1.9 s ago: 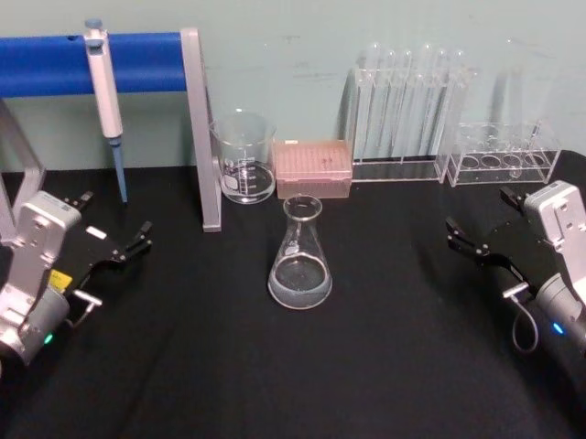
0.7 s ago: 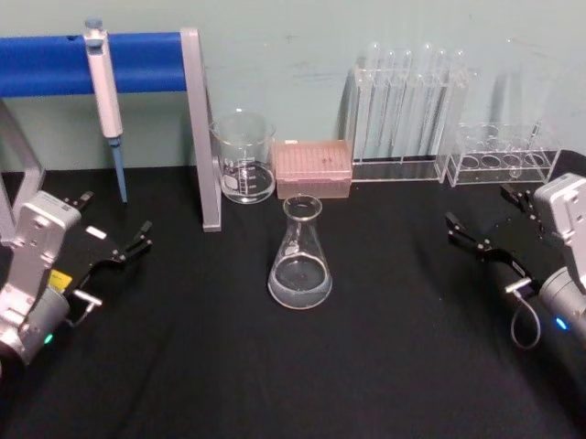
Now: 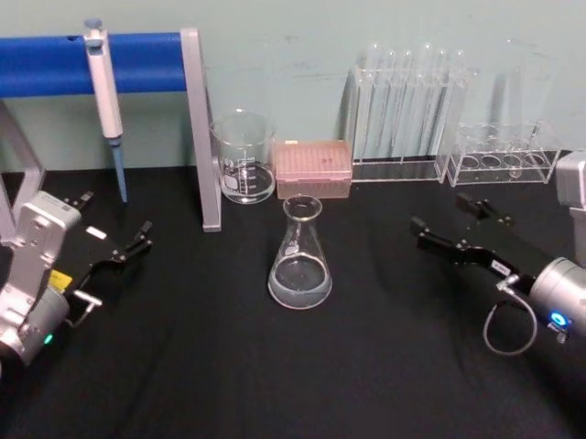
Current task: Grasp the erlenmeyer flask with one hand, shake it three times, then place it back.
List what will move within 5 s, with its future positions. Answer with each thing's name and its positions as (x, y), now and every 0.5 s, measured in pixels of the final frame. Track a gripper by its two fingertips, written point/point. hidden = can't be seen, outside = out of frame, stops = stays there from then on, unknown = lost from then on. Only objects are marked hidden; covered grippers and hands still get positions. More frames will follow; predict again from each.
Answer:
glass erlenmeyer flask: (300, 258) (300, 258) (300, 258) (300, 258) (300, 258) (300, 258) (300, 258) (300, 258) (300, 258) (302, 249) (309, 213)
robot's right gripper: (416, 226)/(460, 202) (368, 246)/(407, 215) (327, 254)/(362, 218) (301, 248)/(335, 210) (287, 241)/(322, 203) (278, 238)/(312, 200) (276, 239)/(310, 201) (278, 235)/(307, 203) (285, 227)/(301, 210) (287, 220)/(303, 203) (296, 178)/(313, 161)

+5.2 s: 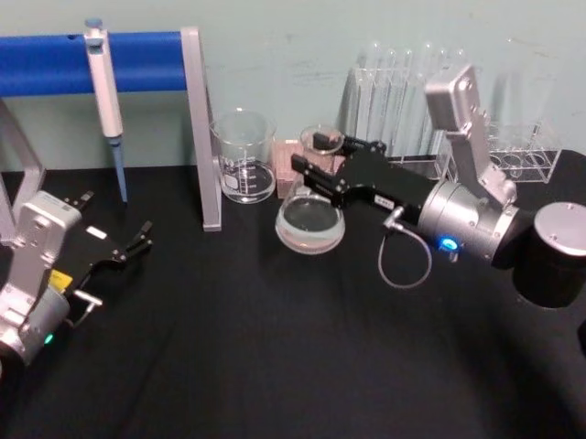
glass erlenmeyer flask: (313, 196) (328, 171) (334, 170) (332, 178) (309, 203) (284, 249) (269, 284) (272, 279) (294, 217) (338, 169) (347, 166)
robot's right gripper: (301, 159)/(319, 142) (320, 129)/(339, 112) (326, 132)/(346, 115) (324, 139)/(344, 123) (299, 166)/(316, 147) (269, 217)/(281, 191) (255, 257)/(262, 226) (255, 257)/(261, 226) (282, 172)/(299, 151) (345, 121)/(369, 109) (388, 110)/(414, 102)

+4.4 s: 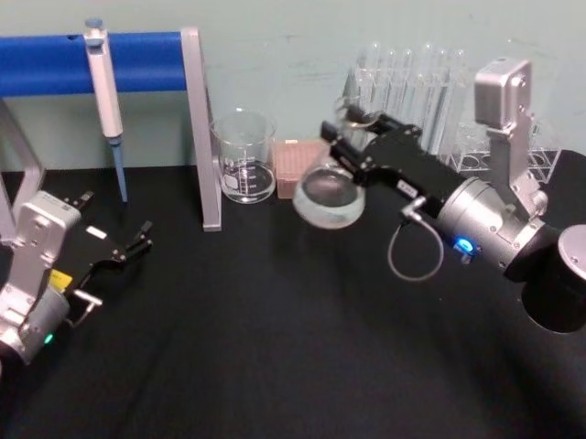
glass erlenmeyer flask: (336, 169) (346, 167) (355, 164) (339, 174) (290, 228) (271, 273) (271, 275) (286, 237) (334, 177) (368, 161) (356, 171)
robot's right gripper: (334, 127)/(357, 113) (384, 110)/(410, 102) (383, 114)/(409, 106) (332, 134)/(355, 121) (274, 194)/(289, 171) (254, 247)/(263, 217) (251, 261)/(259, 230) (270, 200)/(284, 176) (333, 135)/(355, 121) (376, 118)/(401, 108) (387, 117)/(413, 109)

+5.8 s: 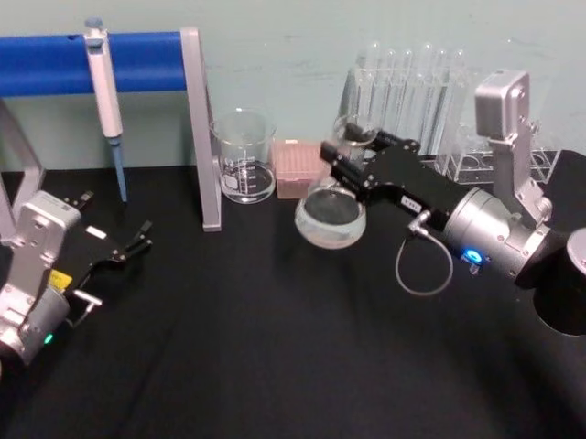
glass erlenmeyer flask: (336, 187) (324, 206) (312, 224) (305, 241) (300, 254) (297, 261) (297, 266) stops
robot's right gripper: (329, 150)/(349, 135) (305, 180)/(322, 159) (298, 192)/(314, 172) (290, 212)/(305, 192) (284, 224)/(298, 205) (281, 230)/(295, 211) (280, 237)/(294, 218) (280, 238)/(294, 219) (279, 238)/(294, 217) (273, 248)/(301, 209) (274, 250)/(304, 209)

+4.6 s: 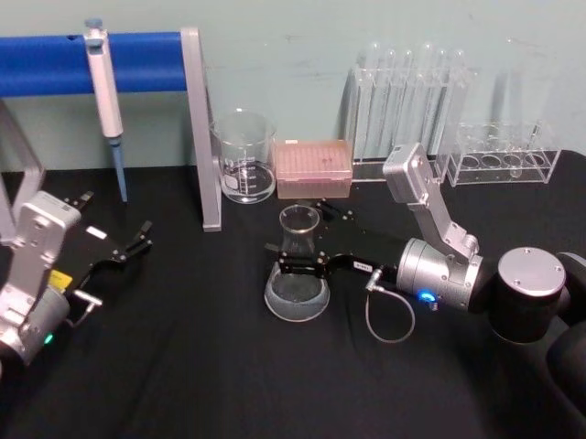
robot's right gripper: (272, 249)/(303, 208) (279, 251)/(309, 209) (309, 259)/(339, 214) (332, 225)/(366, 182) (371, 149)/(422, 127) (381, 176)/(432, 160) (380, 209)/(429, 194) (379, 216)/(427, 200) stops

